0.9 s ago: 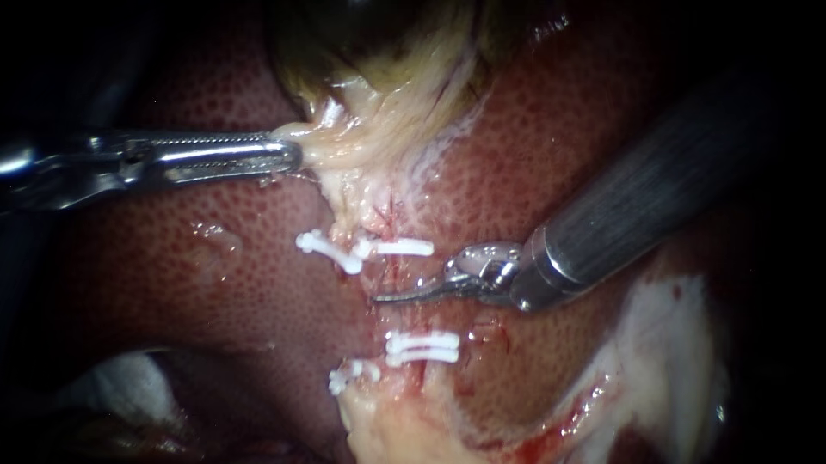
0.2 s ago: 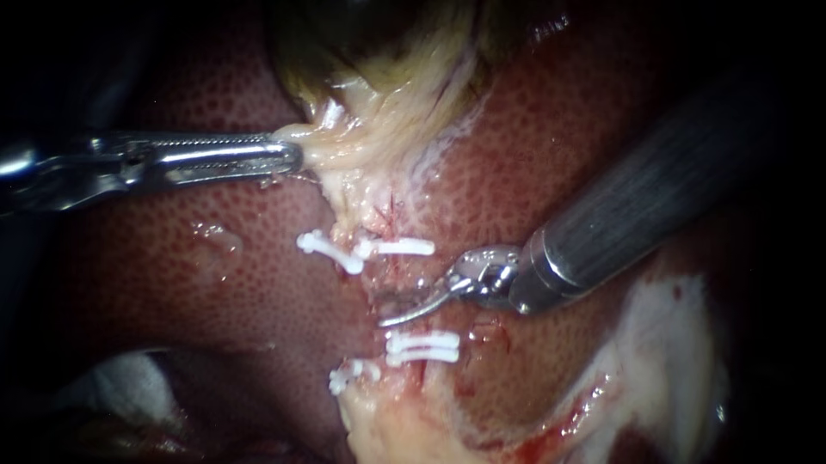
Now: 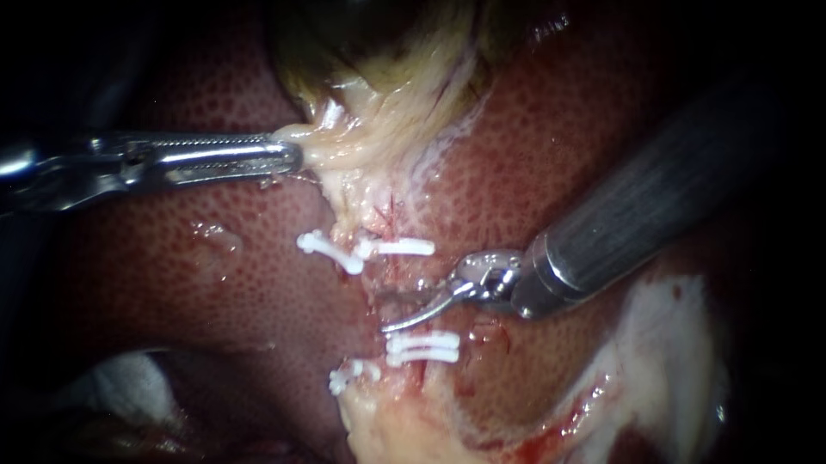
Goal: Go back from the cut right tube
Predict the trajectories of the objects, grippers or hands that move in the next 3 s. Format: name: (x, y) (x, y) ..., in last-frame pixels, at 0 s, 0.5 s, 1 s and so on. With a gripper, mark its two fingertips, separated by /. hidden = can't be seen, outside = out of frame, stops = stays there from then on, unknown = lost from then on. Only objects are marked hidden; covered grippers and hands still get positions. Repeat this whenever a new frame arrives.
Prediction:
green gallbladder with clipped neck: (383, 84) (383, 84) (383, 84) (384, 84) (388, 85) (396, 88) (403, 90)
left gripper: (298, 148)/(299, 162) (298, 150)/(299, 164) (298, 151)/(299, 165) (300, 151)/(301, 165) (315, 160)/(318, 174) (374, 186)/(377, 199) (387, 187)/(390, 201)
right gripper: (379, 295)/(383, 329) (394, 311)/(400, 352) (476, 268)/(481, 320) (500, 251)/(505, 311) (512, 233)/(519, 300) stops

